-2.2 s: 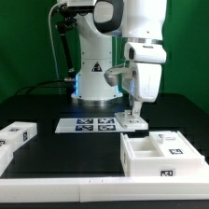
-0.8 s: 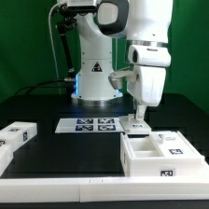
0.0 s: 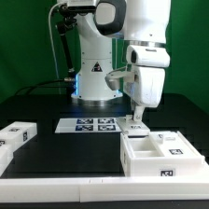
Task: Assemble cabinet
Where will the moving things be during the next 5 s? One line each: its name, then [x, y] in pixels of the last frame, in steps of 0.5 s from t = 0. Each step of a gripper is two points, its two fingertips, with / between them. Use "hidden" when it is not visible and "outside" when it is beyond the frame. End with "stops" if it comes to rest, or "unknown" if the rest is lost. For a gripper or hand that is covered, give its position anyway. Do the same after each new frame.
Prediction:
white cabinet door: [133, 126] [131, 127] [131, 128] [132, 129] [133, 130] [135, 132] [137, 136] [139, 139] [142, 142] [143, 145] [143, 144]
gripper: [137, 120]/[136, 119] [135, 121]/[134, 120] [135, 121]/[134, 120] [136, 122]/[135, 121] [135, 122]/[135, 121] [138, 126]/[137, 125] [143, 131]/[142, 130] [143, 132]/[142, 131] [148, 139]/[147, 138] [150, 142]/[148, 141] [148, 138]/[142, 133]

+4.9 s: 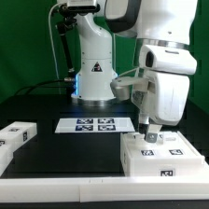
gripper: [150, 140]/[144, 134] [145, 132]/[142, 125] [145, 120]/[146, 116] [144, 122]/[146, 117] [133, 125]/[151, 121] [132, 126]/[159, 123] [119, 127]/[156, 125] [121, 128]/[160, 126] [122, 132]/[159, 129] [127, 146]/[164, 142] [129, 153]/[166, 149]

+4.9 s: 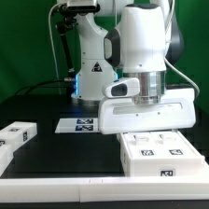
white cabinet door: [143, 144] [143, 144] [141, 143] [142, 140] [142, 136] [143, 133] [143, 133] [143, 133] [144, 133] [147, 141] [148, 152]
white cabinet door: [170, 144] [170, 144] [168, 142] [168, 139] [170, 135] [171, 133] [172, 132] [173, 132] [174, 132] [177, 141] [181, 151]
white cabinet body: [160, 156] [160, 156] [158, 154] [158, 149] [157, 142] [158, 138] [159, 136] [159, 136] [159, 136] [161, 139] [164, 143]
gripper: [128, 152]/[165, 149] [138, 152]/[156, 150] [144, 152]/[145, 152] [143, 148]/[143, 148] [144, 124]/[144, 124] [147, 107]/[147, 107] [148, 103]/[148, 103] [151, 101]/[151, 101] [149, 99]/[149, 99] [155, 93]/[155, 93] [165, 93]/[165, 93]

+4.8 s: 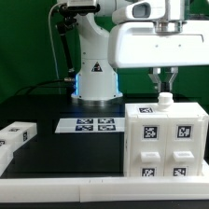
white cabinet door: [182, 153] [179, 149] stops
gripper: [164, 92]/[164, 92] [158, 95]/[171, 94] [116, 102]/[153, 101] [100, 107]/[137, 105] [80, 105]/[117, 105] [51, 107]/[88, 107] [14, 109]/[52, 108] outside/[29, 114] outside/[19, 116] outside/[24, 121] outside/[26, 127]

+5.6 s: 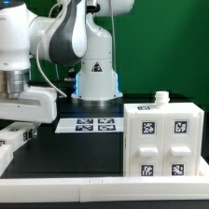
white cabinet top block: [14, 136] [14, 136] [25, 134] [51, 115] [78, 95] [89, 88] [98, 84] [133, 77] [132, 78] [151, 81] [162, 84]
gripper: outside/[29, 137] [0, 135]/[25, 137] [10, 135]/[34, 138] [39, 116]/[65, 116] [63, 96]/[90, 95] [68, 92]/[97, 91] [83, 85]/[113, 84] [114, 78]/[145, 78] [114, 79]/[144, 78] [130, 82]/[163, 82] [142, 85]/[174, 84]

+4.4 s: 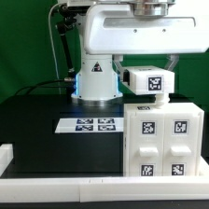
white cabinet door: [148, 150] [148, 150] [148, 150] [148, 150] [148, 151] [148, 151] [147, 151] [148, 151] [150, 151] [152, 151] [152, 151]
white cabinet door: [179, 149] [179, 149] [179, 149] [179, 149] [179, 150] [179, 150] [178, 150] [179, 150] [181, 150] [183, 150] [184, 150]
white cabinet body: [163, 142] [163, 142] [163, 142] [162, 143] [162, 143] [161, 143] [161, 143] [162, 143] [164, 143] [166, 143] [167, 143]
white cabinet top block: [148, 80] [162, 84] [166, 87] [166, 89] [165, 92] [164, 93] [163, 93] [161, 93] [165, 93] [170, 93] [171, 93]
gripper: [128, 81]/[160, 80] [141, 84]/[174, 83] [145, 87]/[178, 86] [147, 92]/[179, 91] [144, 94]/[177, 93] [144, 94]/[177, 93] [145, 93]/[179, 94] [148, 92]/[179, 96] [157, 91]/[181, 97] [163, 92]/[177, 97] [172, 93]/[172, 97]

